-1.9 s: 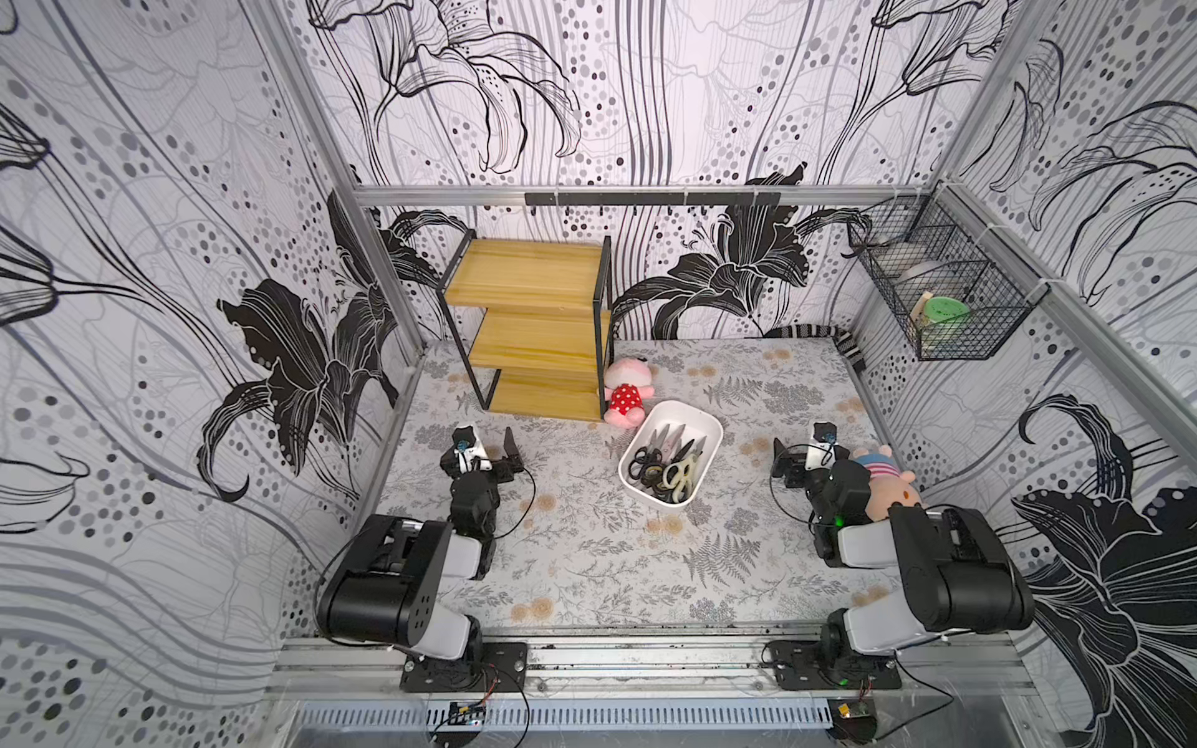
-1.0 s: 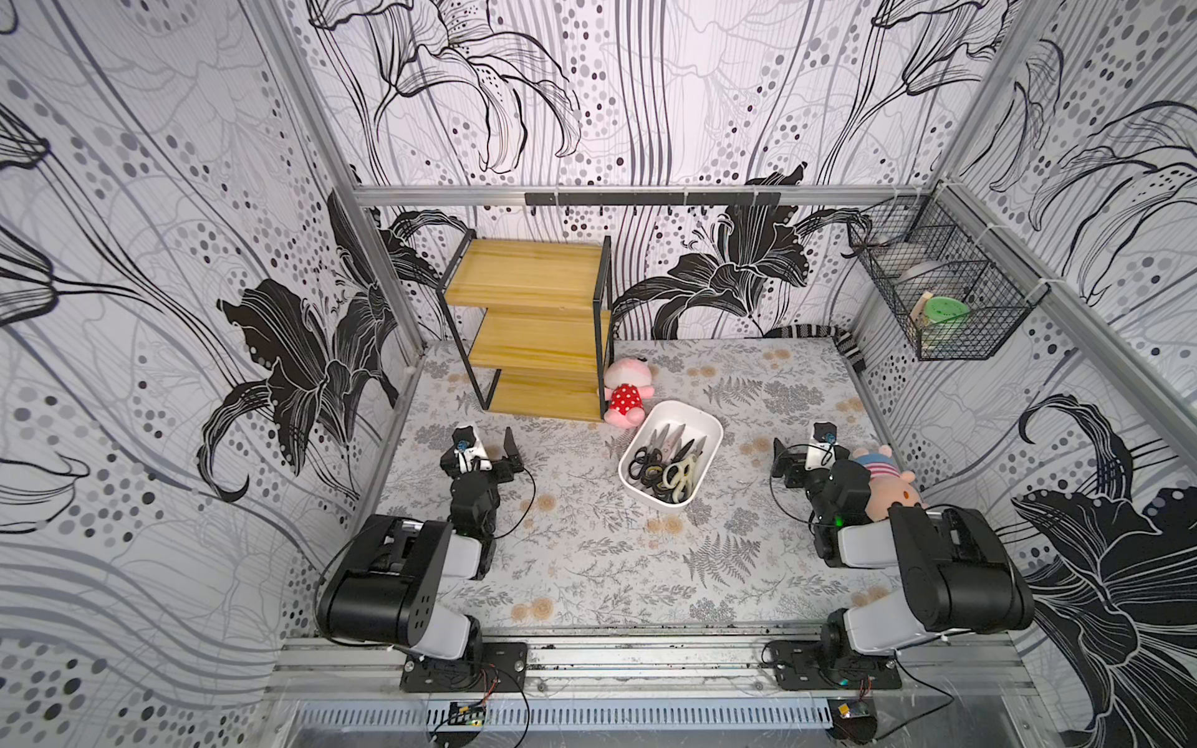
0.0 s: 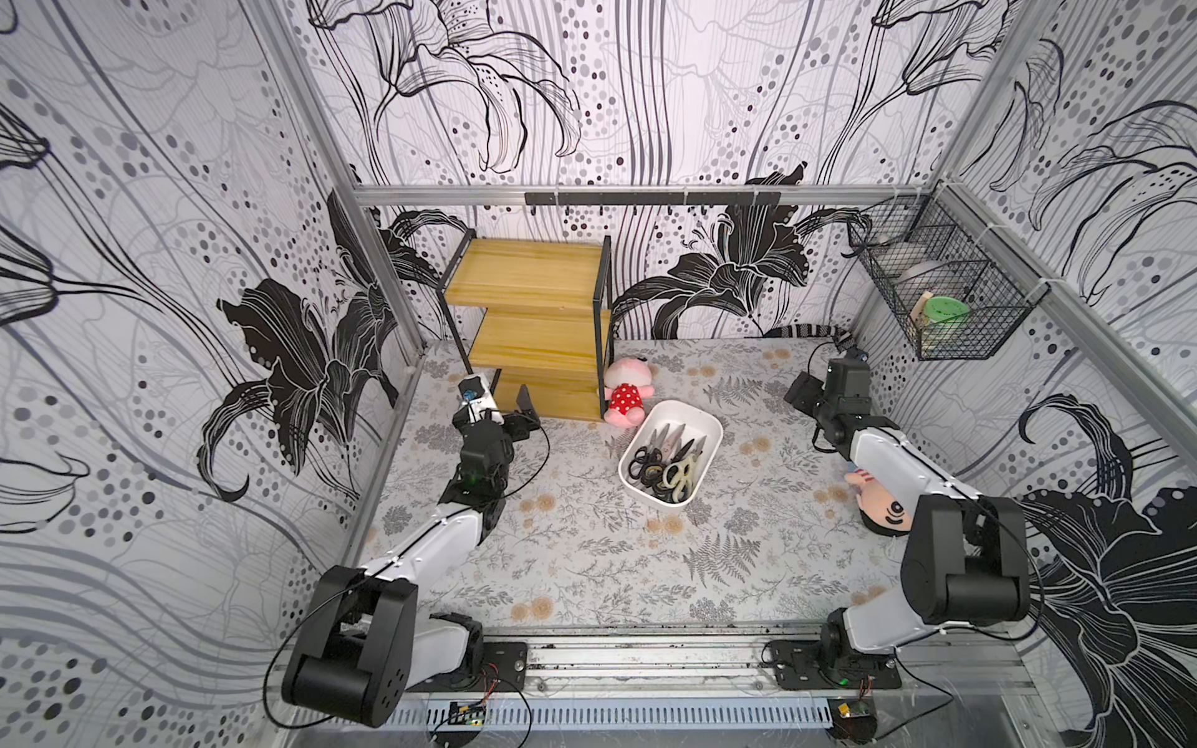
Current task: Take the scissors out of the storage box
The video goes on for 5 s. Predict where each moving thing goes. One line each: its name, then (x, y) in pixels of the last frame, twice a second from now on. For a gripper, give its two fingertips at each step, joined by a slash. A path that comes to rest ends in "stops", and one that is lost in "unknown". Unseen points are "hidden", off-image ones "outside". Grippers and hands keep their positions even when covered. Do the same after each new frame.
white storage box: (670, 453) (668, 453) (666, 454) (668, 464) (621, 481) (592, 491) stops
cream-handled scissors: (679, 471) (679, 471) (679, 473) (681, 481) (637, 497) (611, 506) (610, 504) (610, 502) (608, 497) (605, 489) (603, 462)
black scissors: (664, 467) (664, 467) (664, 469) (666, 479) (623, 496) (597, 507) stops
yellow-and-black scissors: (656, 466) (656, 466) (656, 467) (660, 479) (616, 499) (589, 510) stops
robot's left gripper: (478, 400)/(524, 389) (530, 416)/(569, 399) (525, 436)/(563, 417) (528, 438)/(566, 420) (523, 439)/(564, 422) (554, 454)/(574, 448) (592, 492)/(612, 489) (594, 499)/(612, 497) (597, 508)/(609, 506) (602, 504)/(606, 504) (586, 461)/(589, 460)
robot's right gripper: (799, 381)/(832, 398) (708, 433)/(724, 441) (709, 452)/(718, 457) (708, 456)/(710, 457) (653, 484)/(655, 484) (618, 462)/(625, 462) (630, 449)/(649, 450) (655, 452)/(674, 453) (658, 450)/(676, 452) (662, 449)/(680, 450) (629, 437)/(642, 437)

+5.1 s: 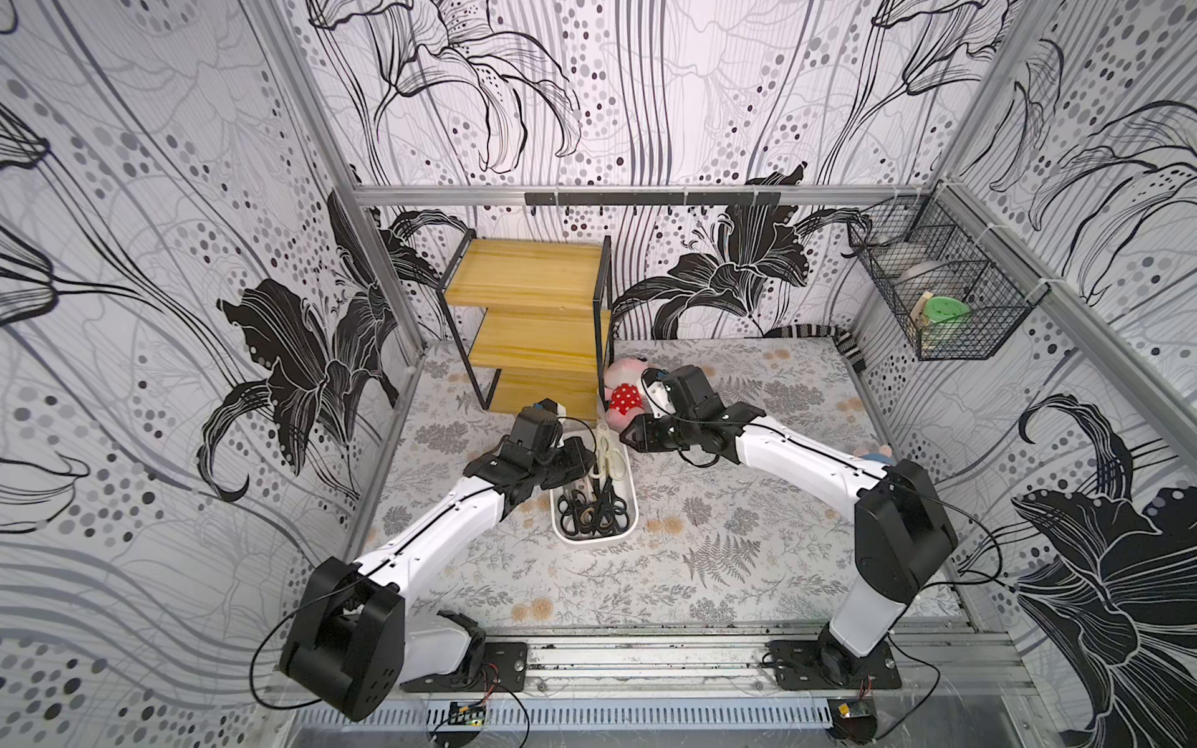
cream-handled scissors: (602, 454) (608, 445) (612, 441) (614, 437) (618, 434) (623, 432) (623, 429) (643, 415) (726, 396) (752, 393) (752, 382)
robot's left gripper: (591, 459)/(594, 458) (596, 456)/(599, 455) (598, 452)/(601, 450) (587, 453)/(615, 438) (605, 446)/(623, 435) (623, 447)/(638, 436) (620, 451)/(643, 434) (592, 417)/(617, 397) (565, 422)/(596, 405) (561, 429)/(594, 412) (557, 441)/(591, 424)
robot's right gripper: (621, 434)/(633, 434) (618, 449)/(628, 447) (625, 453)/(628, 452) (630, 454)/(631, 454) (623, 448)/(625, 448) (619, 440)/(621, 440) (625, 438)/(627, 437) (650, 445)/(652, 445) (735, 417)/(737, 417) (768, 426)/(770, 426) (773, 413)/(775, 412)

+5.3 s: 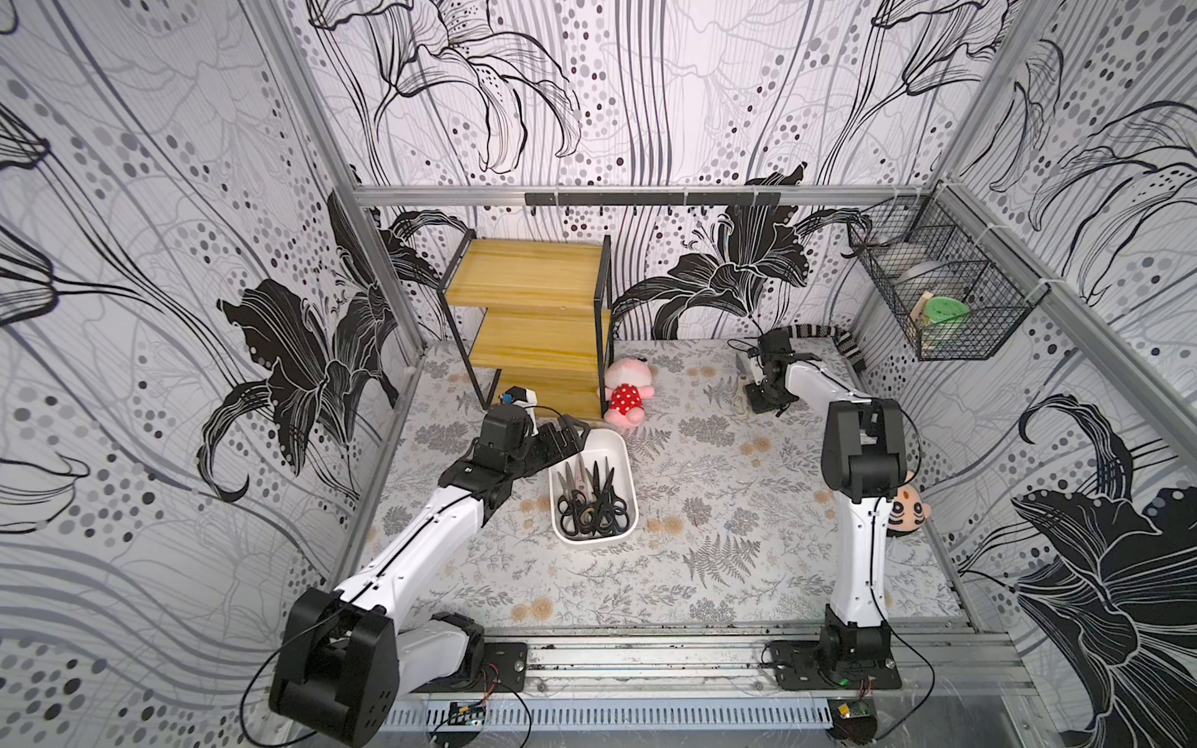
black scissors: (597, 503) (597, 503) (597, 503) (597, 503) (597, 503) (597, 503) (598, 502) (603, 480) (613, 453) (619, 436) (619, 437)
robot's left gripper: (554, 445)/(588, 428) (543, 455)/(580, 437) (557, 461)/(588, 453) (569, 481)/(588, 479) (578, 496)/(590, 495) (578, 509)/(589, 509) (582, 515)/(585, 515) (582, 498)/(585, 498) (595, 461)/(598, 461) (605, 450)/(608, 450) (603, 453)/(609, 452)
robot's right gripper: (767, 400)/(769, 399) (762, 401)/(769, 399) (762, 371)/(776, 371) (728, 401)/(742, 406) (685, 427)/(699, 431) (682, 422)/(697, 426) (683, 424)/(698, 429) (674, 424)/(689, 428) (628, 421)/(642, 423) (620, 444)/(631, 444) (620, 445)/(623, 445)

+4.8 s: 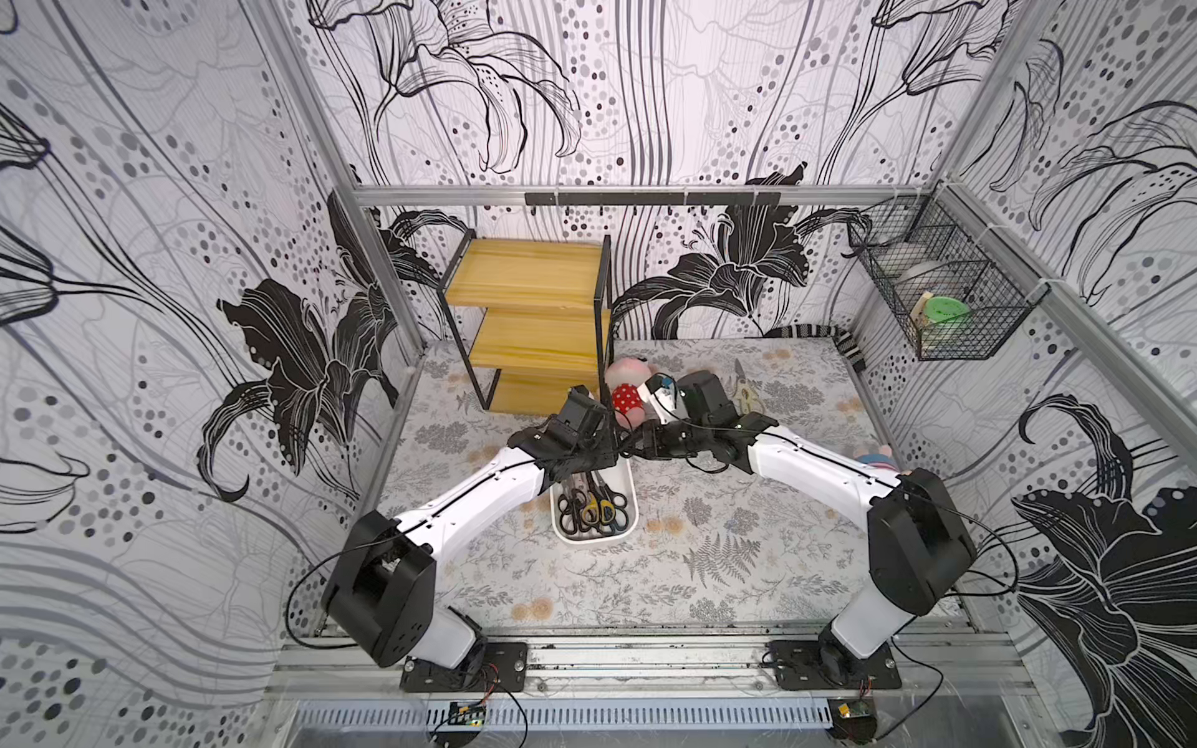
black scissors: (619, 436) (619, 436) (634, 424) (697, 391) (701, 393) (701, 403) stops
robot's left gripper: (604, 451)/(607, 451) (594, 455)/(615, 452) (572, 437)/(602, 431) (575, 446)/(604, 440) (574, 449)/(603, 443) (574, 449)/(603, 443) (574, 447)/(604, 441) (570, 473)/(594, 472) (575, 502)/(589, 502) (577, 514)/(588, 514) (583, 516)/(589, 516)
robot's right gripper: (620, 444)/(625, 444) (623, 449)/(625, 449) (647, 429)/(650, 429) (708, 399)/(711, 400) (707, 401)/(710, 403) (711, 406)/(716, 409) (715, 415)/(725, 419) (704, 396)/(716, 399) (674, 441)/(685, 443) stops

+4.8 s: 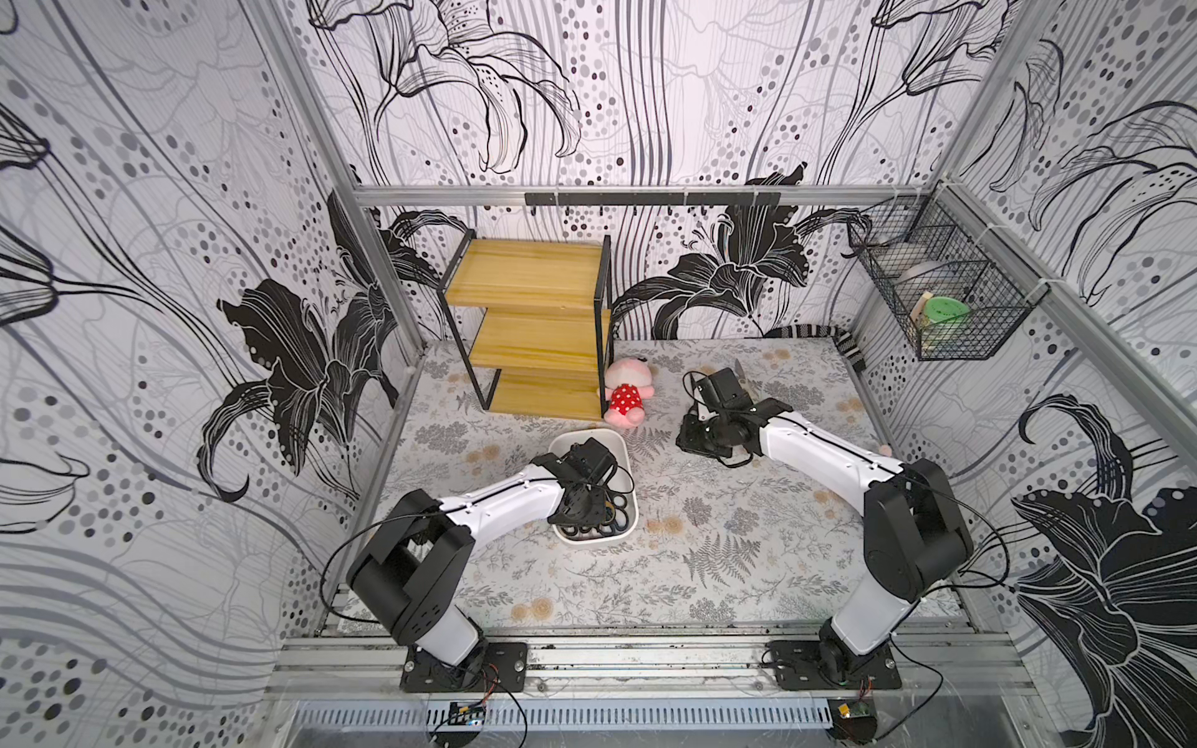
yellow-and-black scissors: (597, 503) (599, 500) (602, 485) (604, 460) (604, 448) (604, 445) (607, 447) (638, 441) (660, 411) stops
robot's left gripper: (580, 517)/(590, 516) (584, 516)/(589, 516) (589, 499)/(593, 499) (587, 477)/(591, 476) (590, 468)/(594, 467) (591, 466)/(595, 465) (587, 465)/(604, 461) (562, 448)/(583, 440) stops
robot's right gripper: (678, 438)/(689, 441) (679, 438)/(690, 440) (668, 435)/(679, 438) (618, 439)/(633, 440) (616, 447)/(627, 447) (614, 448)/(619, 448) (617, 455)/(619, 455) (639, 449)/(641, 449) (672, 404)/(675, 404) (675, 406)/(677, 407) (673, 413)/(676, 414)

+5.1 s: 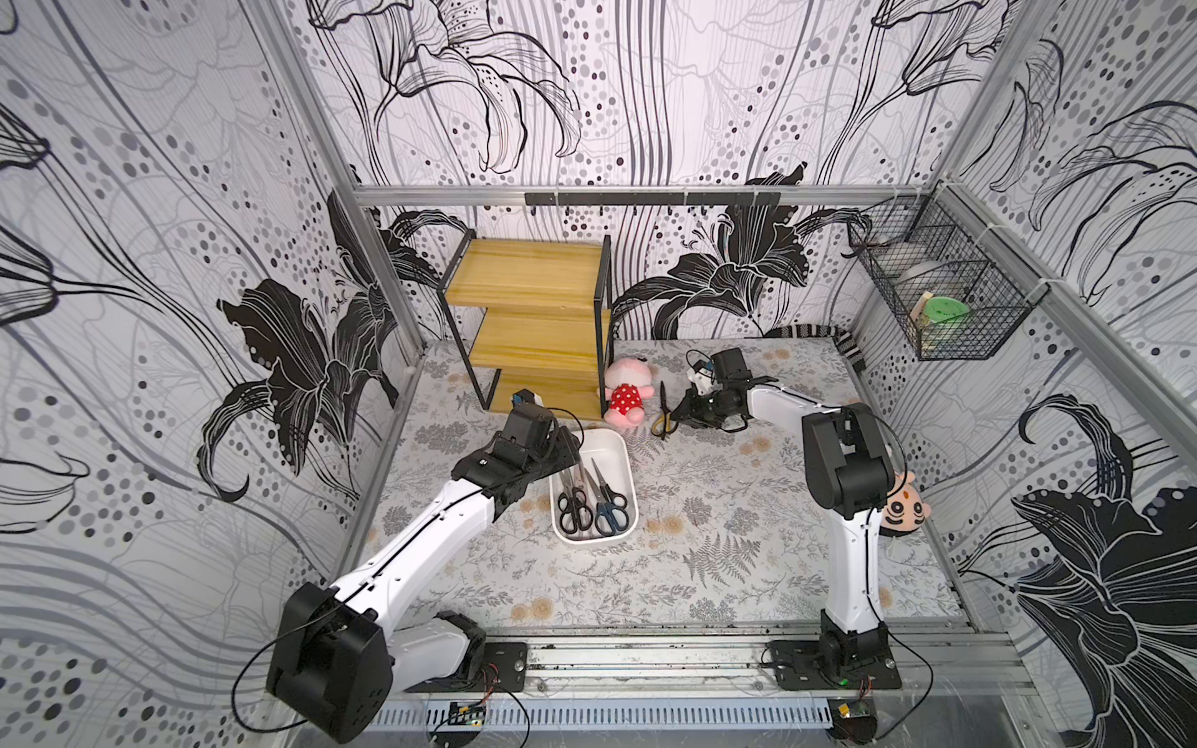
robot's left gripper: (557, 450)/(577, 442) (557, 453)/(577, 444) (564, 479)/(584, 475) (573, 491)/(588, 489) (584, 492)/(598, 490) (583, 489)/(597, 487) (570, 490)/(584, 487) (564, 494)/(577, 491) (567, 500)/(577, 498) stops
robot's right gripper: (673, 413)/(676, 414) (678, 412)/(685, 413) (685, 385)/(694, 388) (660, 447)/(671, 448) stops

